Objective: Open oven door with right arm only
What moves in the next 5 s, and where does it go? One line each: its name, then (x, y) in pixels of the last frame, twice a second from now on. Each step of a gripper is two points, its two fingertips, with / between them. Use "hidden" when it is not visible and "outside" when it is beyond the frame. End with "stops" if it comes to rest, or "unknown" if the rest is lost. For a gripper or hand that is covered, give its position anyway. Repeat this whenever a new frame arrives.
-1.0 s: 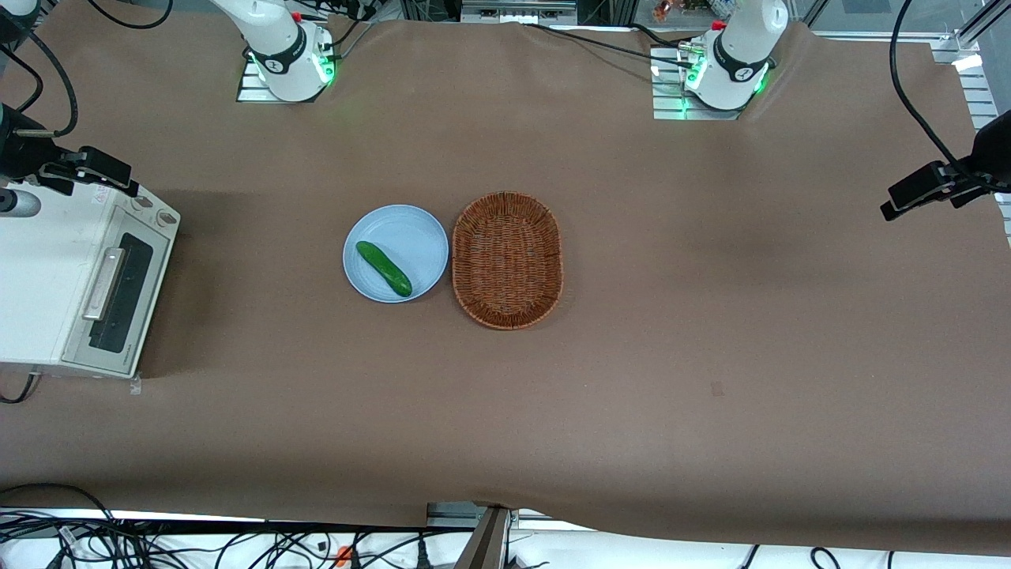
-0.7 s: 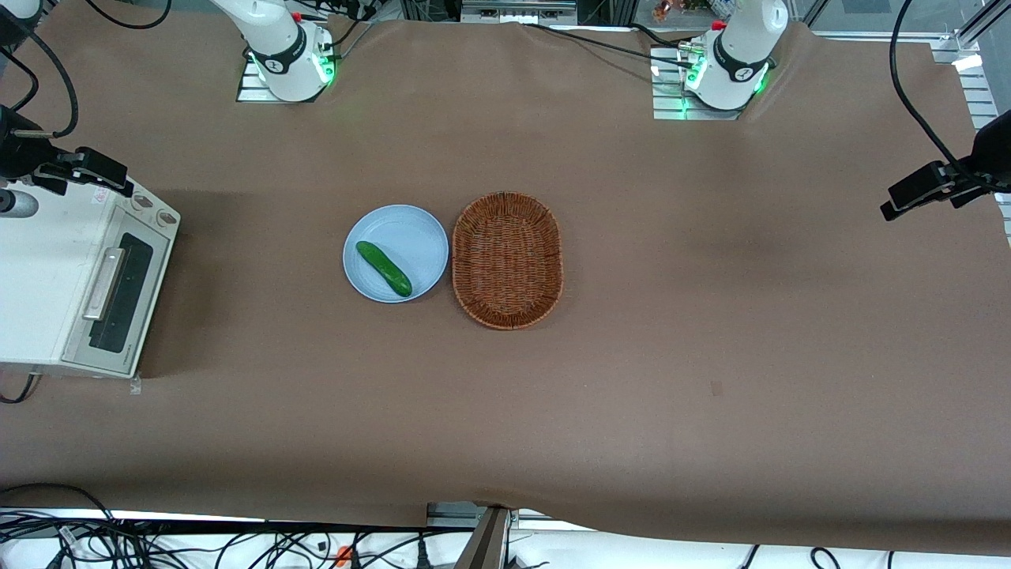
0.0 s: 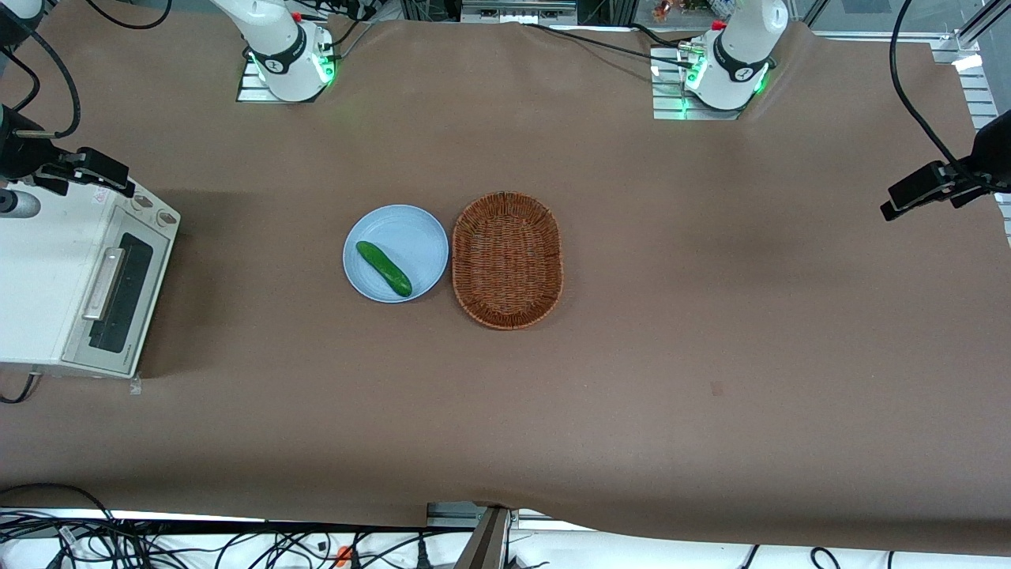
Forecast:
toaster oven door: (120, 292) (120, 292) (120, 292) (120, 292) (120, 292) (120, 292) (120, 292) (120, 292) (120, 292) (127, 293) (150, 296)
gripper: (69, 191)/(130, 192) (76, 193)/(137, 194) (88, 201)/(147, 202) (120, 203)/(152, 202) (124, 201)/(125, 201) (112, 233)/(113, 233) (106, 274)/(107, 274) (94, 282)/(95, 282) (98, 286)/(99, 286) (126, 289)/(127, 289) (185, 299)/(185, 299)

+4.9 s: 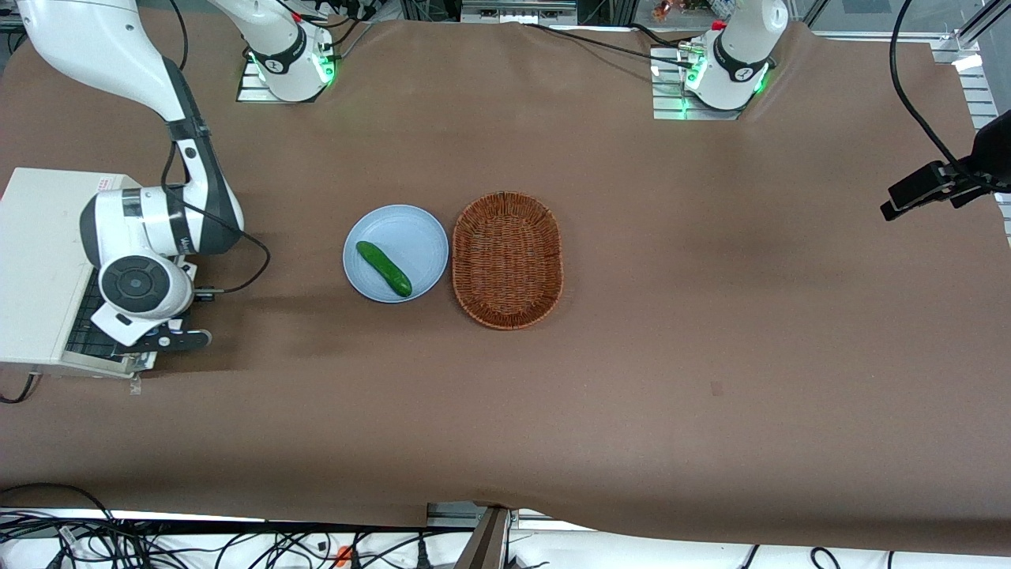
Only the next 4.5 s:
toaster oven door: (147, 296) (166, 300) (174, 304) (184, 308) stops
gripper: (179, 298)/(179, 298) (208, 305)/(208, 305) (220, 306)/(220, 306) (234, 289)/(234, 289) (250, 272)/(254, 272) (190, 266)/(231, 266) (97, 236)/(157, 237) (86, 205)/(143, 209) (74, 201)/(131, 206) (74, 200)/(131, 204)

